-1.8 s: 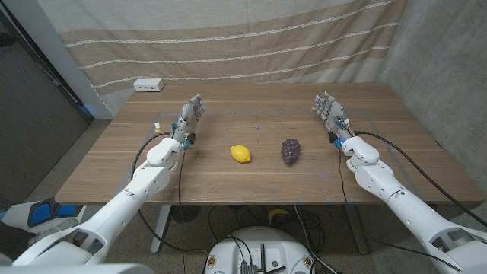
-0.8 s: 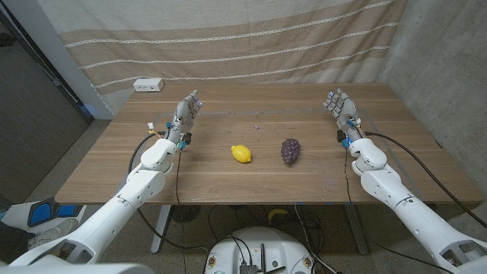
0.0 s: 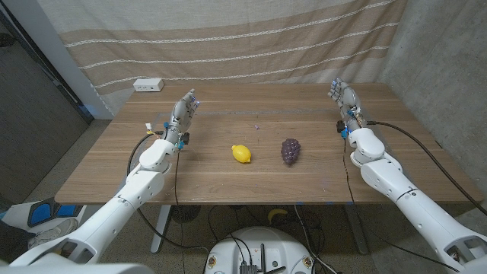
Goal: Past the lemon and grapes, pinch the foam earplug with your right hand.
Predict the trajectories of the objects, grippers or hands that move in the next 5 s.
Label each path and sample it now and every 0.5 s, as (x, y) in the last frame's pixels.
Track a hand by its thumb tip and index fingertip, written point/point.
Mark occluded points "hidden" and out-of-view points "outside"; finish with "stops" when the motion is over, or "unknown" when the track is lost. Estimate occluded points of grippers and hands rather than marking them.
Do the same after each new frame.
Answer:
right robot hand: (337, 79)/(335, 81) (333, 75)/(333, 74) (327, 72)/(326, 68) (321, 69)/(319, 63) (310, 65)/(311, 59) (299, 68)/(302, 60) (289, 70)/(292, 62) (282, 74)/(283, 66) (274, 80)/(277, 72) (270, 85)/(273, 78) (265, 89)/(269, 81)

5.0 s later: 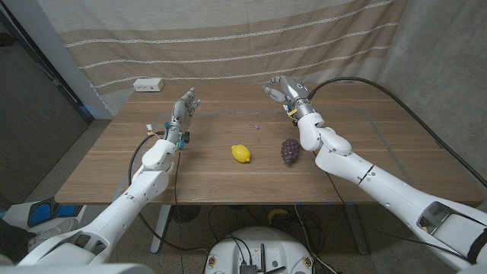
right robot hand: (265, 89)/(269, 81) (263, 94)/(268, 86) (261, 99)/(267, 90) (259, 103)/(265, 94) (257, 106)/(263, 97) (256, 110)/(261, 100) (254, 112)/(259, 104) (252, 114)/(258, 107) (252, 117)/(256, 110) (252, 120)/(256, 113) (253, 123)/(257, 116)

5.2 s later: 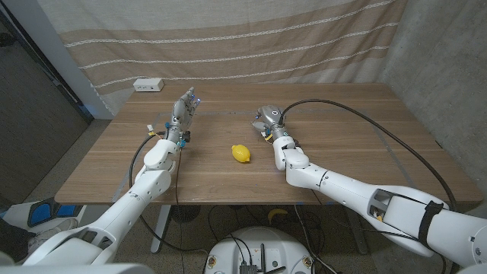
purple foam earplug: hidden hidden hidden (257, 126) (258, 125) (258, 124) (258, 124) (258, 122) (259, 118) (260, 113) (261, 106)
right robot hand: (253, 124)/(257, 117) (253, 126)/(257, 119) (254, 128)/(257, 122) (256, 129)/(258, 124) (257, 128)/(258, 124) (257, 127)/(259, 123) (257, 127)/(259, 122) (257, 125)/(259, 121) (258, 121)/(260, 117) (260, 115)/(261, 111) (261, 108)/(263, 104)

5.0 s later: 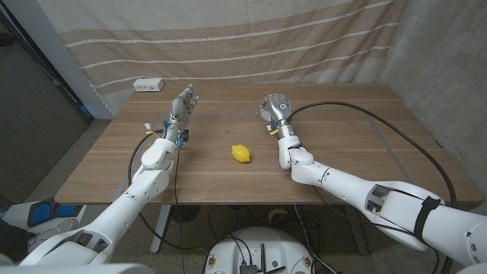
purple foam earplug: (261, 107) (262, 102) (264, 99) (266, 96) (269, 93) (271, 91) (272, 90) (272, 89) (272, 88) (273, 85) (274, 83)
right robot hand: (261, 109)/(263, 104) (262, 104)/(264, 100) (265, 101)/(265, 96) (268, 98)/(266, 94) (271, 95)/(268, 91) (274, 93)/(270, 90) (274, 91)/(270, 89) (274, 90)/(271, 88) (274, 88)/(271, 87) (275, 86)/(272, 85) (276, 83)/(272, 83)

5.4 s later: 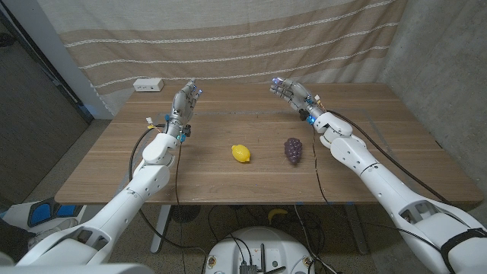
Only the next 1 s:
purple foam earplug: (275, 81) (276, 78) (280, 132)

